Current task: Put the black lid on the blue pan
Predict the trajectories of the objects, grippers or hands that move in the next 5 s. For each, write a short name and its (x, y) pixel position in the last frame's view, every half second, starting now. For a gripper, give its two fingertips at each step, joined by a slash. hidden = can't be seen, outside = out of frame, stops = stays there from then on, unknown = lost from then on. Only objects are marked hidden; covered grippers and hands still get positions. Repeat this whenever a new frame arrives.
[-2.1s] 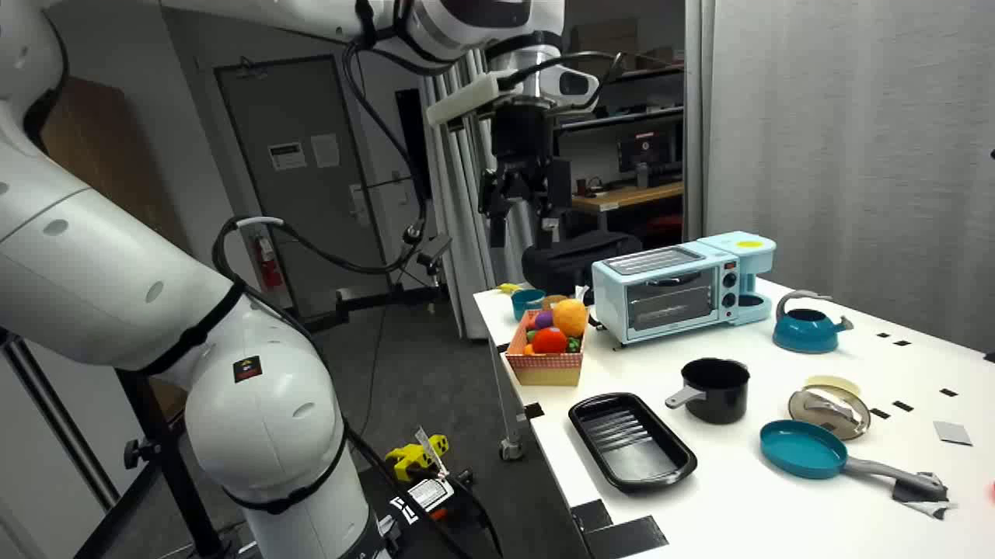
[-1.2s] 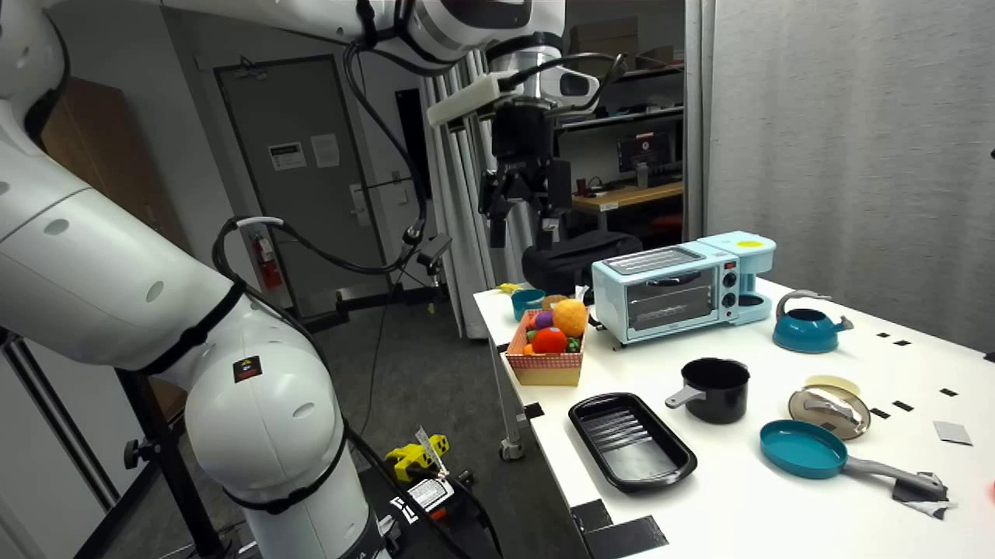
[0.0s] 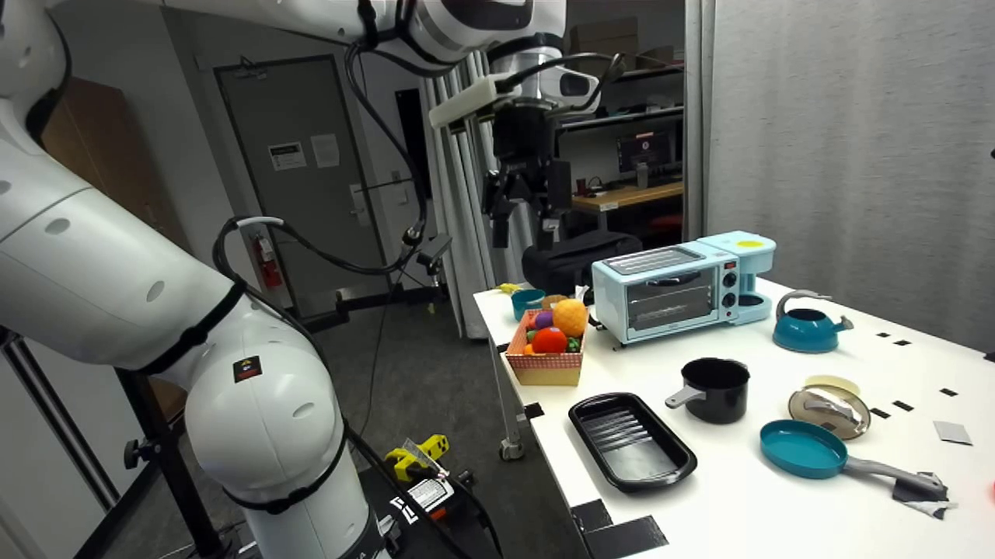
gripper: (546, 250)/(505, 248) (546, 228)/(518, 225) (545, 234)/(517, 230) (547, 236)/(520, 232) (619, 254)/(597, 243) (730, 276)/(709, 258) (773, 273)/(751, 254) (777, 282)/(761, 261) (819, 327)/(814, 298) (829, 349)/(830, 319) (827, 361)/(827, 330)

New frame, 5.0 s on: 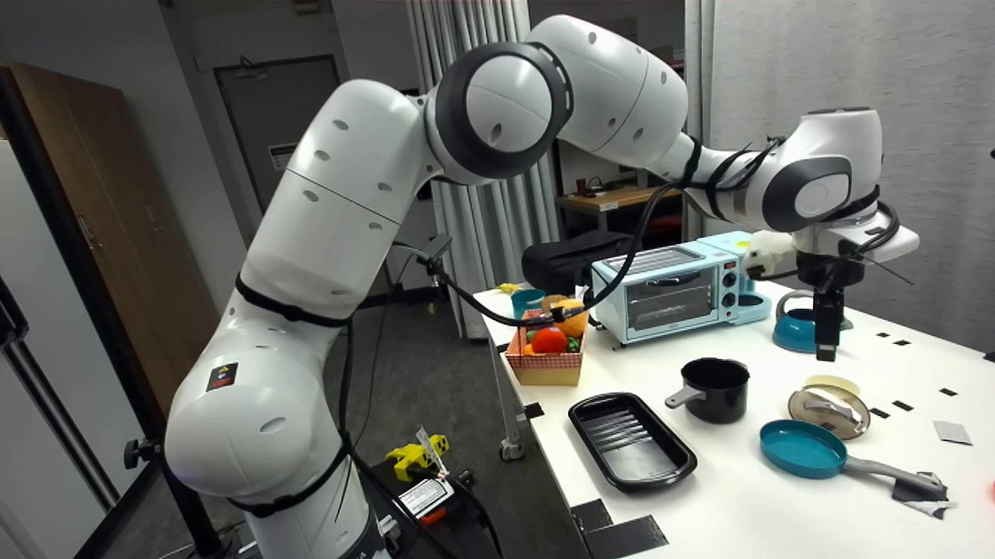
gripper: (827, 361)/(827, 330) (828, 408)/(828, 377) (832, 411)/(830, 383) (835, 420)/(833, 392) (826, 428)/(823, 400) (826, 428)/(824, 414) (833, 423)/(833, 423) (836, 430)/(835, 419) (831, 438)/(830, 421) (837, 424)/(837, 419) (848, 390)/(847, 386)

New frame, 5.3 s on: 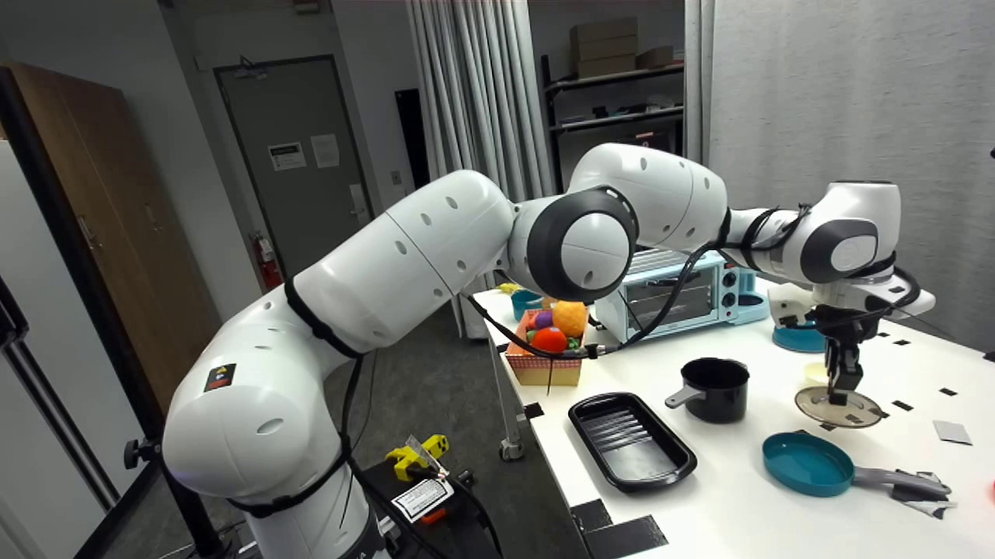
black-rimmed glass lid: (838, 407) (823, 424) (808, 441) (807, 450) (811, 447) (814, 445) (811, 454) stops
gripper: (838, 405)/(836, 401) (816, 420)/(814, 416) (807, 438)/(805, 433) (805, 447)/(803, 442) (809, 442)/(806, 437) (813, 442)/(810, 436) (811, 456)/(800, 429) (810, 443)/(794, 410) (794, 412)/(774, 381) (771, 394)/(749, 362) (765, 393)/(743, 361)

